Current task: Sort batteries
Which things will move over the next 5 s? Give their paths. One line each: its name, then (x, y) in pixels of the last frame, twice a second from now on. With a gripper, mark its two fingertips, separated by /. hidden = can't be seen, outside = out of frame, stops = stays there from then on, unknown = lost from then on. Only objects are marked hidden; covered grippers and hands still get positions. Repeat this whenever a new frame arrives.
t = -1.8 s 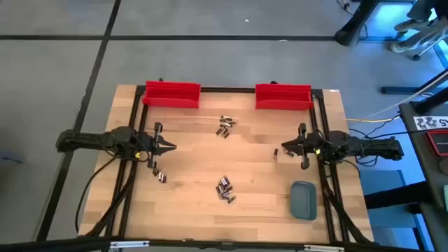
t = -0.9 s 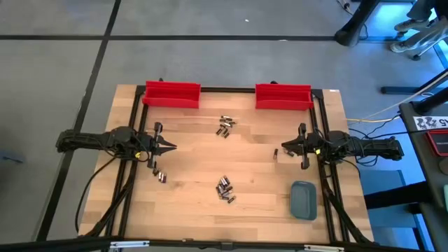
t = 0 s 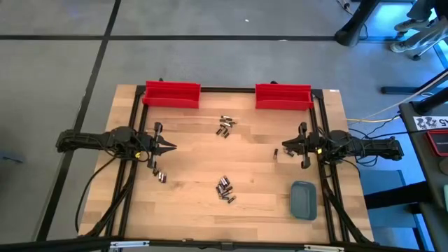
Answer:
black battery: (276, 153) (276, 153) hidden hidden hidden hidden hidden hidden hidden hidden (298, 195)
robot's right gripper: (282, 144)/(282, 143) (281, 136)/(281, 136) (275, 147)/(276, 145) (271, 157)/(280, 152) (272, 157)/(276, 154) (277, 162)/(278, 160) (306, 204)/(307, 203) (301, 199)/(301, 198) (307, 198)/(308, 192) (287, 168)/(288, 164) (287, 160)/(291, 152)

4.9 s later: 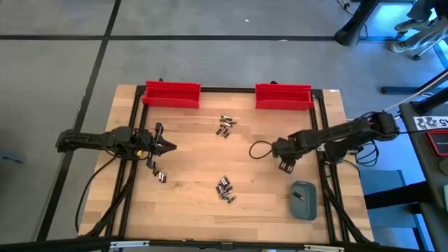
robot's right gripper: (287, 160)/(290, 153) (286, 162)/(288, 157) (286, 160)/(286, 159) (280, 171)/(280, 169) (309, 203)/(309, 201) (308, 207)/(309, 205) (303, 203)/(304, 199) (296, 195)/(297, 188) (244, 201)/(241, 196) (229, 201)/(227, 196) (229, 196)/(227, 191)

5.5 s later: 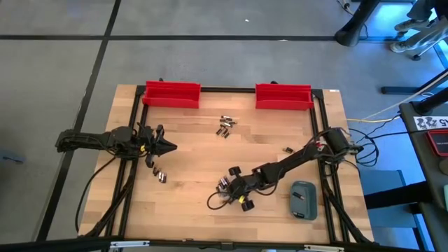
black battery: (226, 194) hidden hidden hidden hidden (308, 197) stops
black and copper battery: (232, 201) (235, 205) (239, 209) (241, 212) (244, 216) hidden hidden hidden hidden hidden hidden
black and copper battery: (225, 202) (226, 207) (227, 214) (228, 224) (230, 233) hidden hidden hidden hidden hidden hidden
robot's right gripper: (229, 194)/(229, 192) (257, 188)/(256, 187) (307, 204)/(308, 203) (304, 201)/(306, 193) (254, 229)/(251, 221) (247, 226)/(244, 218) (249, 222)/(248, 219) (242, 200)/(242, 200) (251, 139)/(251, 138) (265, 103)/(266, 102) (271, 90)/(271, 90)

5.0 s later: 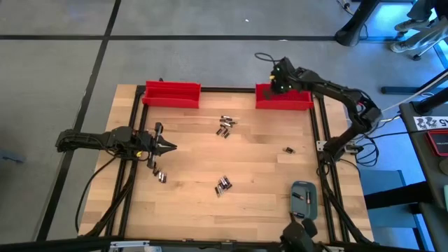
robot's right gripper: (271, 90)/(271, 90) (268, 96)/(269, 95) (267, 95)/(270, 94) (276, 114)/(279, 109) (283, 154)/(285, 149) (283, 154)/(285, 149) (285, 153)/(287, 149) (284, 154)/(284, 153) (260, 112)/(260, 111) (263, 94)/(263, 94) (261, 96)/(263, 95)

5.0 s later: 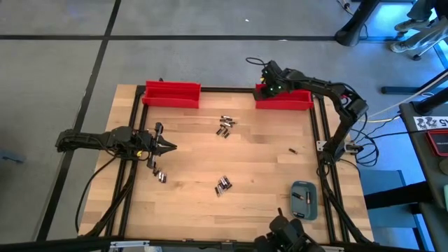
robot's right gripper: (261, 96)/(263, 95) (267, 90)/(270, 88) (276, 136)/(277, 133) (294, 161)/(299, 156) (292, 156)/(298, 150) (290, 155)/(290, 155) (258, 127)/(259, 127) (265, 88)/(266, 88) (268, 90)/(269, 90) (269, 97)/(270, 97) (267, 99)/(271, 99)

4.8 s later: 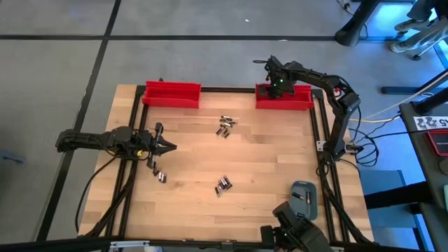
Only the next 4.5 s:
robot's right gripper: (268, 99)/(270, 99) (266, 95)/(272, 95) (271, 84)/(278, 80) (246, 138)/(249, 132) (232, 169)/(231, 161) (234, 197)/(230, 189) (230, 195)/(226, 187) stops

